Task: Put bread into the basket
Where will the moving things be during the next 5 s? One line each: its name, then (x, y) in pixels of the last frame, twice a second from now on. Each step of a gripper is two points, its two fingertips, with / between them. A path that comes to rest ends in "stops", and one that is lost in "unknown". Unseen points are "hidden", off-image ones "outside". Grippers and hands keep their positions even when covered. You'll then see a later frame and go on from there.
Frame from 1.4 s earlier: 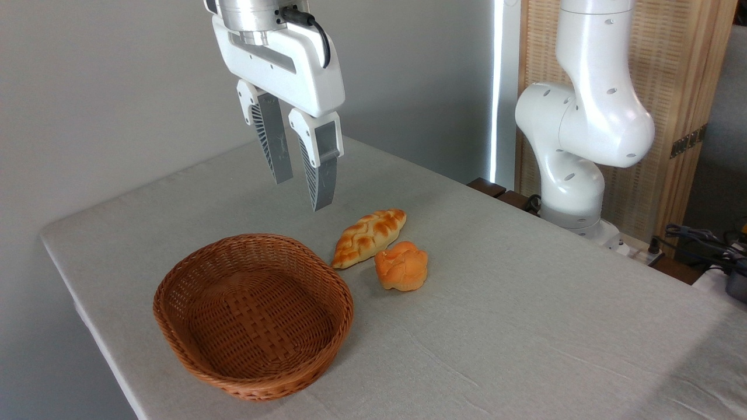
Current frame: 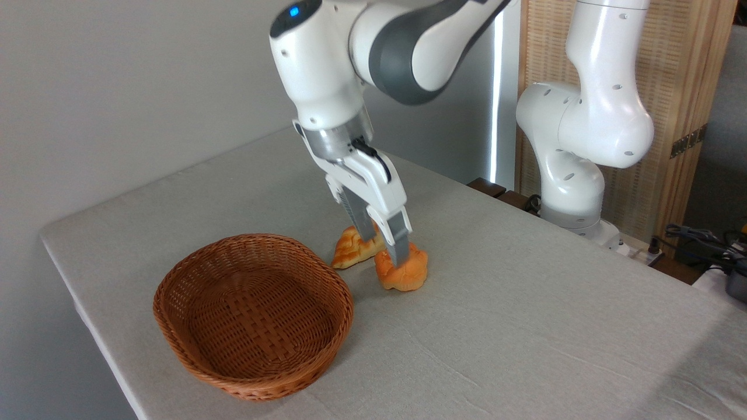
round orange bread roll: (402, 266) (402, 266) (402, 267) (402, 262) (388, 263) (325, 308) (275, 343) (276, 343) (278, 342) (273, 341) (270, 341)
robot gripper: (366, 240)/(397, 267) (384, 255)/(411, 278) (390, 260)/(413, 280) (391, 256)/(409, 272) (378, 257)/(391, 270) (316, 300)/(329, 315) (268, 333)/(279, 350) (269, 331)/(282, 349) (269, 314)/(288, 340) (267, 258)/(295, 288) (268, 221)/(304, 253)

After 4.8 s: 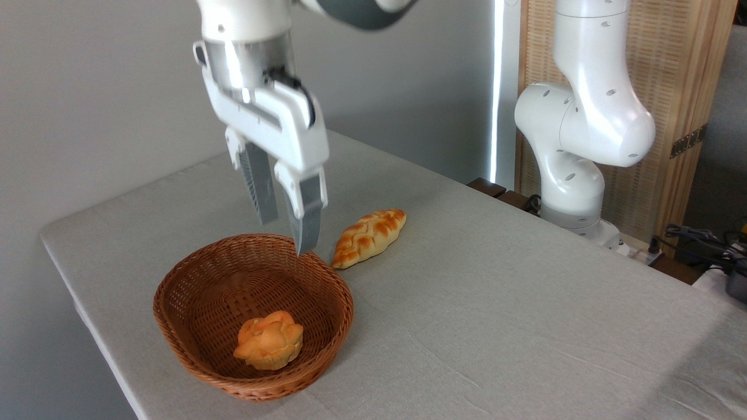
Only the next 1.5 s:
robot gripper: (265, 224)/(300, 257) (273, 216)/(309, 247) (280, 209)/(319, 238) (285, 204)/(324, 232)

